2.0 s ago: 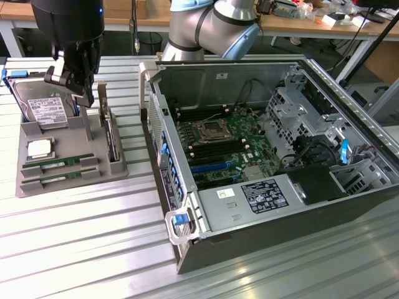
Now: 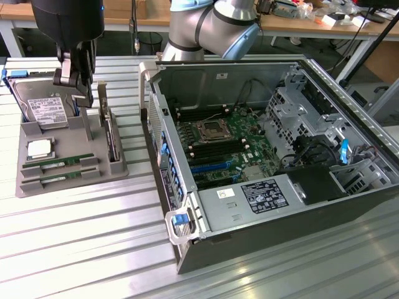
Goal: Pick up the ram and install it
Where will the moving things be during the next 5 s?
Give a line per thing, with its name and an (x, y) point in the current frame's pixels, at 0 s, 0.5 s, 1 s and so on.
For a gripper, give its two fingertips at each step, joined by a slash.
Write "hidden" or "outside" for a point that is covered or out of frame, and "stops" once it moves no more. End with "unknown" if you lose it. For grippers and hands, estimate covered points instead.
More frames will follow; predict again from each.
gripper: (87, 105)/(87, 105) (87, 104)/(87, 105) (88, 99)/(85, 110) (89, 99)/(85, 111) (89, 100)/(85, 111) (89, 100)/(85, 111) (89, 101)/(86, 112) (89, 102)/(86, 113) (89, 103)/(86, 114) stops

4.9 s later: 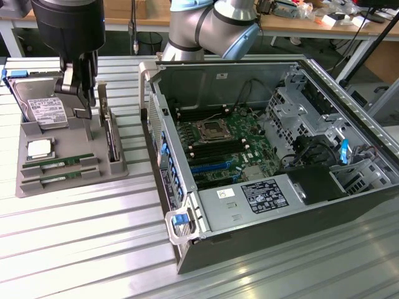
gripper: (90, 106)/(87, 117) (90, 107)/(87, 118) (90, 108)/(87, 120) (91, 110)/(88, 121) (91, 110)/(88, 122) (91, 111)/(88, 122) (91, 112)/(88, 124) (92, 113)/(89, 125) stops

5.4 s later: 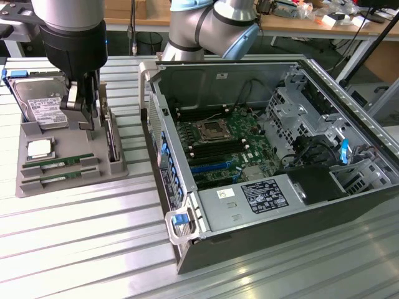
gripper: (92, 117)/(89, 128) (93, 118)/(90, 129) (93, 119)/(90, 130) (93, 120)/(90, 131) (93, 121)/(90, 132) (93, 122)/(91, 133) (94, 123)/(91, 134) (94, 124)/(91, 135) (94, 126)/(91, 137) stops

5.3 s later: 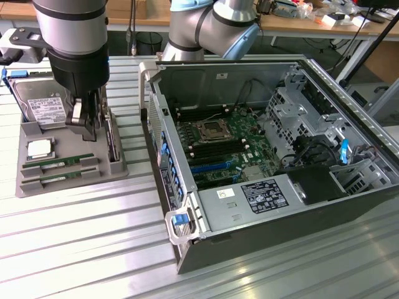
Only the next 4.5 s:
gripper: (95, 128)/(92, 139) (95, 129)/(92, 140) (95, 130)/(92, 141) (95, 131)/(93, 142) (96, 132)/(93, 143) (96, 133)/(93, 144) (96, 134)/(93, 145) stops

